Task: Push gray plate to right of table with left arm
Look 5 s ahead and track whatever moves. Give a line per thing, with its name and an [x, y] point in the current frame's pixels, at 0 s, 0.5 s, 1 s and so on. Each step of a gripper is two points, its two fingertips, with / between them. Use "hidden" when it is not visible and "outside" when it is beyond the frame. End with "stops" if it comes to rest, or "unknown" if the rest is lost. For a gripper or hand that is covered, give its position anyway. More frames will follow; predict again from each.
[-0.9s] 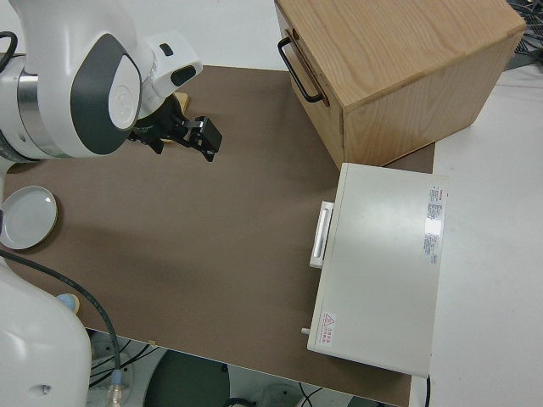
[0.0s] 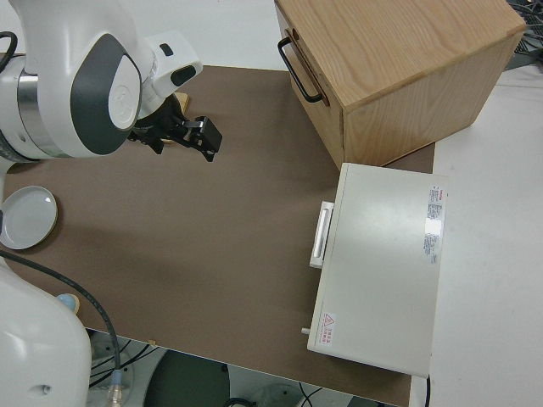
gray plate: [26, 217] [26, 217] [26, 217] [26, 217] [26, 217] [31, 217] [42, 218] [64, 222] [107, 234] [137, 241] [161, 245]
left gripper: outside outside outside outside outside [14, 219]/[12, 221] [22, 220]/[19, 223] [40, 226]/[37, 229] [81, 241]/[79, 243] [110, 249]/[107, 251] [134, 254]/[131, 256]

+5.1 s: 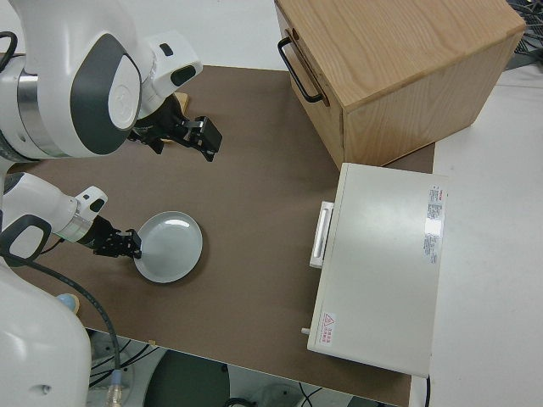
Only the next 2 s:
left gripper: [140, 255]/[137, 258] [136, 246]/[112, 256] outside outside outside

